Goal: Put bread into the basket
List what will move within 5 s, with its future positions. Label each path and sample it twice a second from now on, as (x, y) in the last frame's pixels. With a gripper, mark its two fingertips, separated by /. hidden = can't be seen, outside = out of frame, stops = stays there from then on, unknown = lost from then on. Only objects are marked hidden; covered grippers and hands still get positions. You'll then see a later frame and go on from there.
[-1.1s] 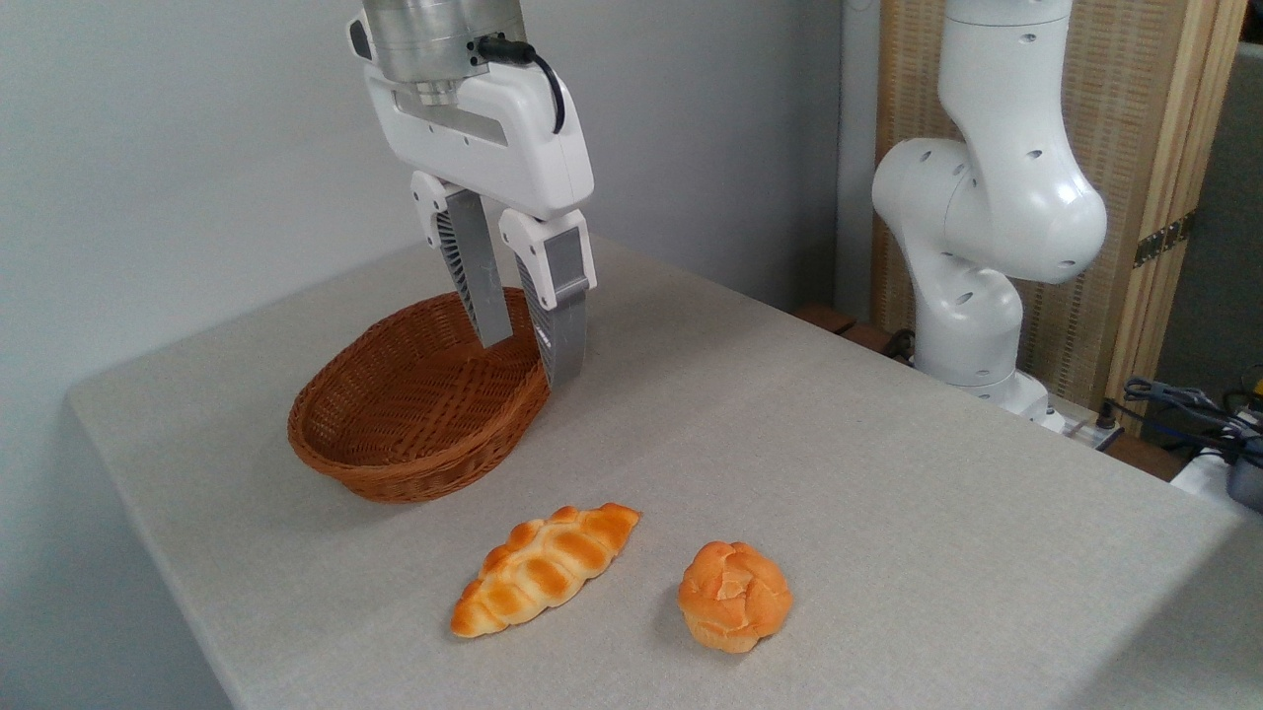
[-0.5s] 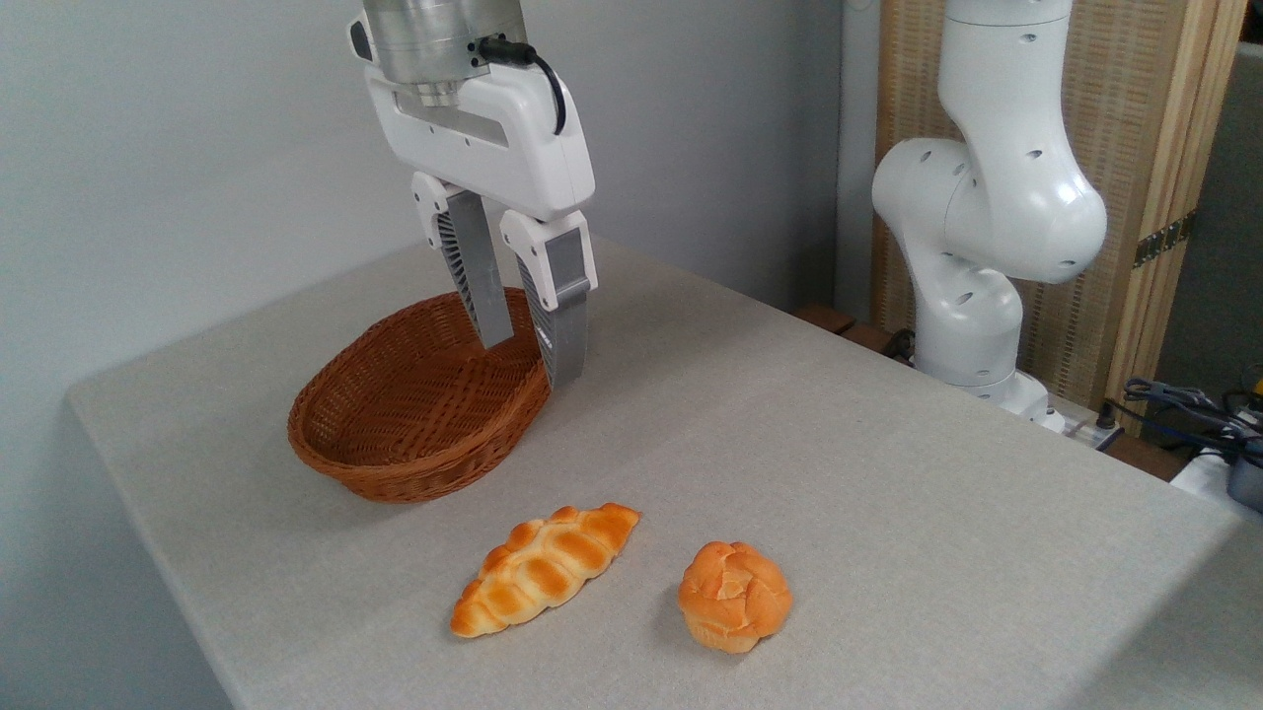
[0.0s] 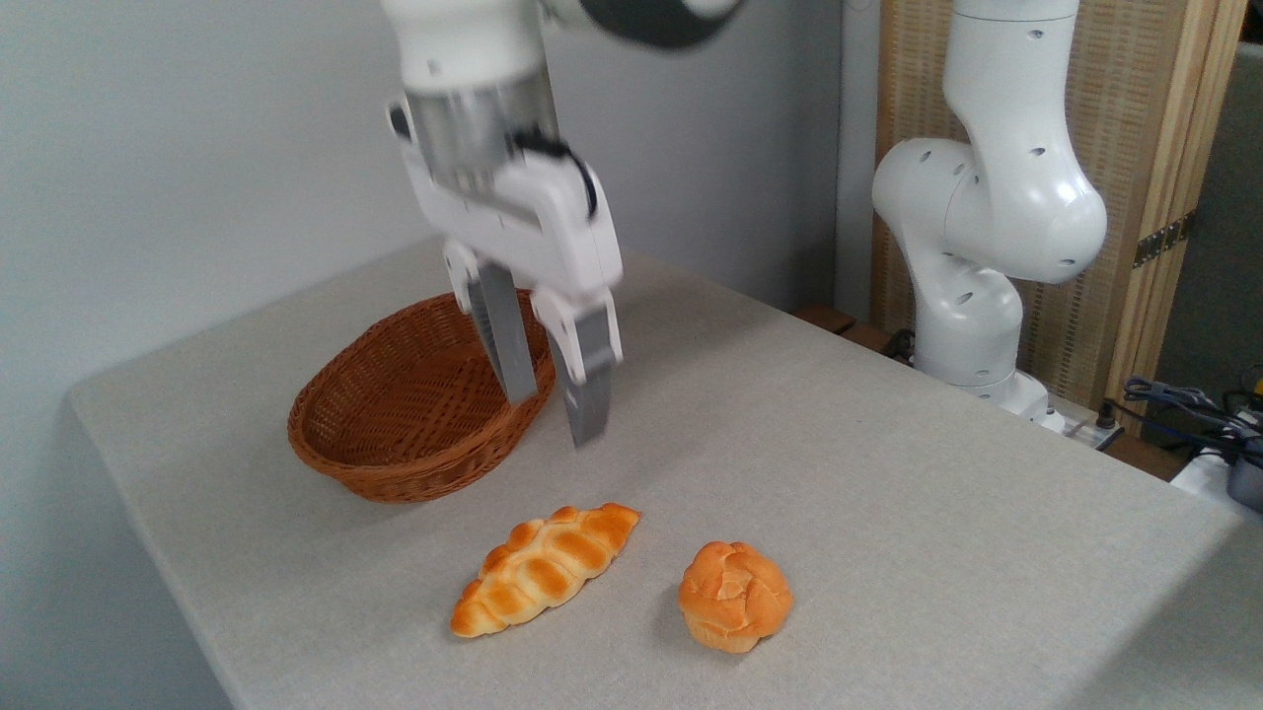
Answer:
long braided bread: (543, 568) (543, 568) (543, 568) (543, 568) (530, 554) (498, 520) (454, 404) (437, 388) (429, 403) (420, 417) (418, 420)
robot gripper: (521, 396)/(588, 442) (535, 527)/(600, 572) (521, 525)/(588, 575) (528, 534)/(594, 583) (519, 526)/(577, 569) (499, 495)/(538, 524) (451, 382)/(487, 404) (425, 357)/(465, 384) (406, 360)/(451, 393) (387, 362)/(437, 402) (407, 349)/(463, 391)

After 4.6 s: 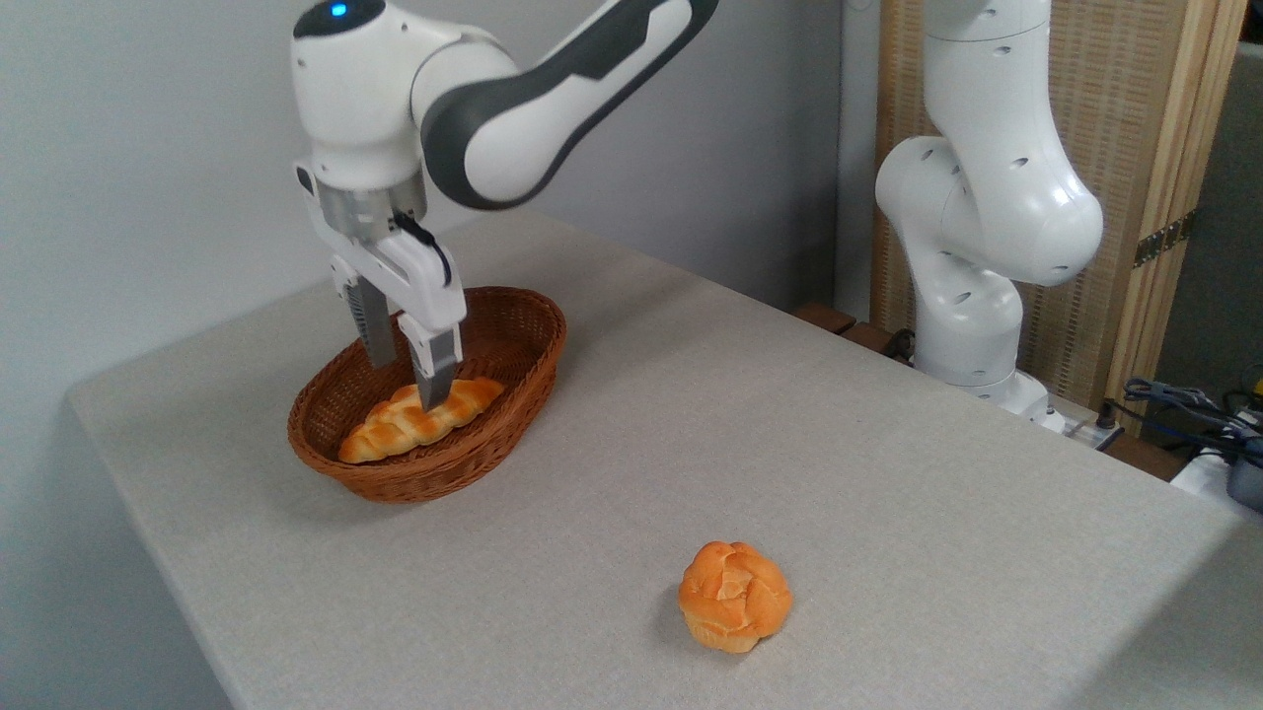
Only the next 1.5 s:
robot gripper: (383, 363)/(434, 404) (412, 345)/(471, 388) (442, 328)/(507, 371) (460, 318)/(529, 361)

